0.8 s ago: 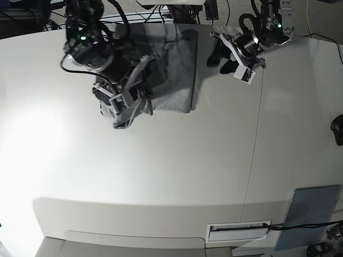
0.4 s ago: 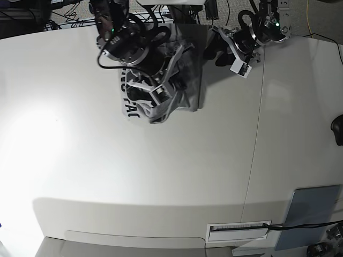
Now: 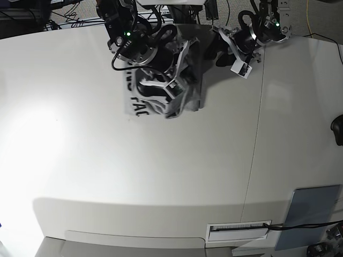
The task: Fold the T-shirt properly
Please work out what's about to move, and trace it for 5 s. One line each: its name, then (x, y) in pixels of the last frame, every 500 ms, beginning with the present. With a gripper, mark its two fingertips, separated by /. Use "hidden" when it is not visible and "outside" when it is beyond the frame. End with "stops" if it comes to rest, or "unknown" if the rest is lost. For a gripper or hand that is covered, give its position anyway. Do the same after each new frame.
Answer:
grey printed T-shirt: (165, 72) (168, 72) (168, 72) (168, 72) (168, 72) (179, 67) (186, 63) (186, 63) (193, 64) (204, 67) (205, 67)
robot's left gripper: (217, 66)/(206, 60) (215, 68)/(204, 62) (210, 89)/(198, 79) (160, 74)/(149, 61) (168, 66)/(167, 65) (215, 56)/(214, 56) (235, 44)/(218, 36) (246, 86)/(227, 78) (225, 94)/(208, 88) (259, 96)/(258, 96) (257, 88)/(245, 84)
robot's right gripper: (195, 75)/(193, 76) (218, 72)/(208, 83) (131, 112)/(118, 118) (81, 99)/(67, 102) stops

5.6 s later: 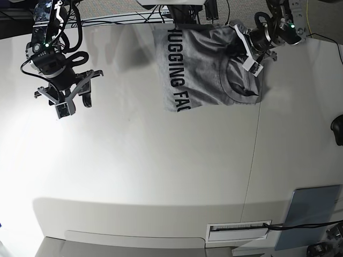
grey printed T-shirt: (205, 67) (208, 74) (208, 74) (210, 73) (213, 73) (216, 74) (217, 74) (214, 82) (201, 95) (193, 102) (193, 102)
robot's left gripper: (230, 56)/(229, 55) (237, 73)/(236, 73) (246, 54)/(245, 53) (252, 56)/(251, 56) (256, 89)/(255, 88) (265, 107)/(264, 107) (261, 56)/(261, 55) (239, 75)/(238, 75) (219, 117)/(218, 117) (245, 117)/(244, 117) (273, 44)/(272, 44)
robot's right gripper: (92, 99)/(78, 103) (125, 121)/(125, 121) (164, 117)/(164, 118) (159, 104)/(159, 104) (159, 90)/(159, 90) (150, 85)/(150, 85) (145, 99)/(145, 99) (149, 84)/(148, 84) (155, 73)/(154, 73) (128, 85)/(127, 85) (85, 40)/(85, 40)

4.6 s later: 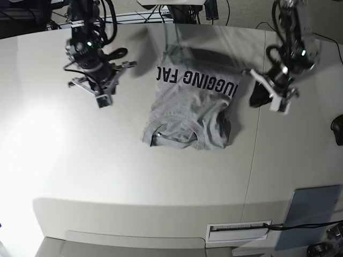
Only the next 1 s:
robot's left gripper: (253, 108)/(252, 107) (271, 26)/(270, 26) outside
robot's right gripper: (115, 86)/(115, 86) (80, 22)/(80, 22) outside

